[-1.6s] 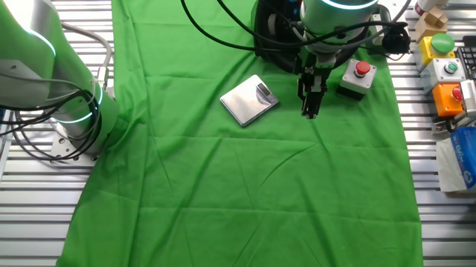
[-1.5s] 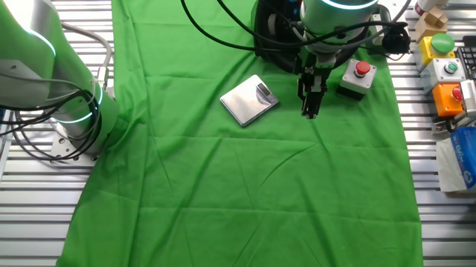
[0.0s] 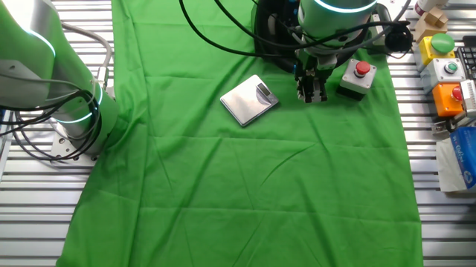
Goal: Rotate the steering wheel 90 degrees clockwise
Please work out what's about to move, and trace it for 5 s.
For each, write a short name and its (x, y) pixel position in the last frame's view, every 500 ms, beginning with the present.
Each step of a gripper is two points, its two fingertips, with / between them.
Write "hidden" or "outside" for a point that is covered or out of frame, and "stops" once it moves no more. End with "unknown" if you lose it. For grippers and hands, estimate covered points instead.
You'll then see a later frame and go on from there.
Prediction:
gripper: (303, 97)/(303, 97) (303, 97)/(303, 97) (303, 97)/(303, 97) (303, 97)/(303, 97) (304, 97)/(304, 97) (304, 97)/(304, 97) (303, 96)/(303, 96) (303, 97)/(303, 97) (303, 97)/(303, 97) (299, 80)/(299, 80) (300, 55)/(300, 55)

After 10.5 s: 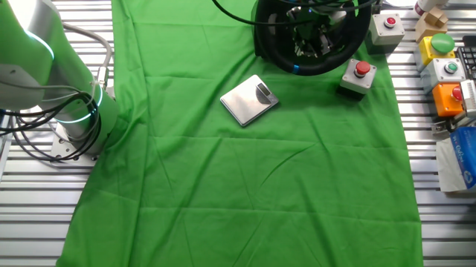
gripper: (300, 53)/(300, 53) (300, 52)/(300, 52) (300, 52)/(300, 52) (300, 52)/(300, 52) (301, 55)/(301, 55) (303, 65)/(303, 65) (301, 71)/(301, 71) stops

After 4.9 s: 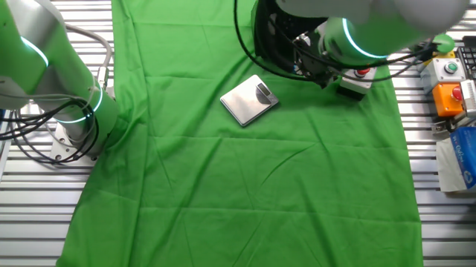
gripper: (300, 70)/(300, 70) (300, 70)/(300, 70) (299, 70)/(299, 70) (299, 70)/(299, 70) (299, 70)/(299, 70) (298, 70)/(298, 70) (293, 58)/(293, 58) (293, 50)/(293, 50) stops

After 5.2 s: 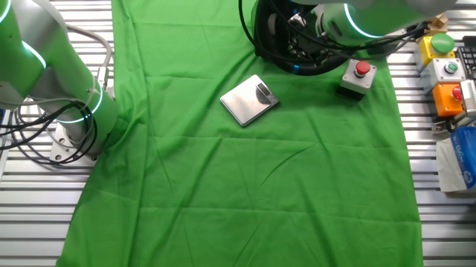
gripper: (292, 50)/(292, 50) (292, 50)/(292, 50) (292, 50)/(292, 50) (292, 49)/(292, 49) (292, 50)/(292, 50) (292, 50)/(292, 50) (292, 49)/(292, 49) (290, 50)/(290, 50) (283, 50)/(283, 50) (276, 40)/(276, 40) (276, 26)/(276, 26)

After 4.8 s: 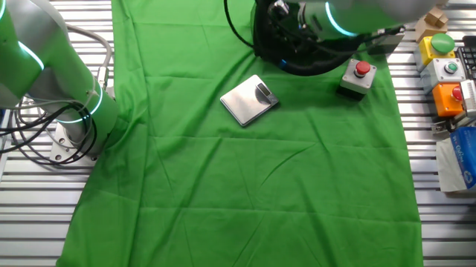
gripper: (275, 31)/(275, 31) (275, 17)/(275, 17) (278, 7)/(278, 7) outside outside outside outside (283, 7)/(283, 7) (286, 19)/(286, 19) (287, 26)/(287, 26) (285, 34)/(285, 34)

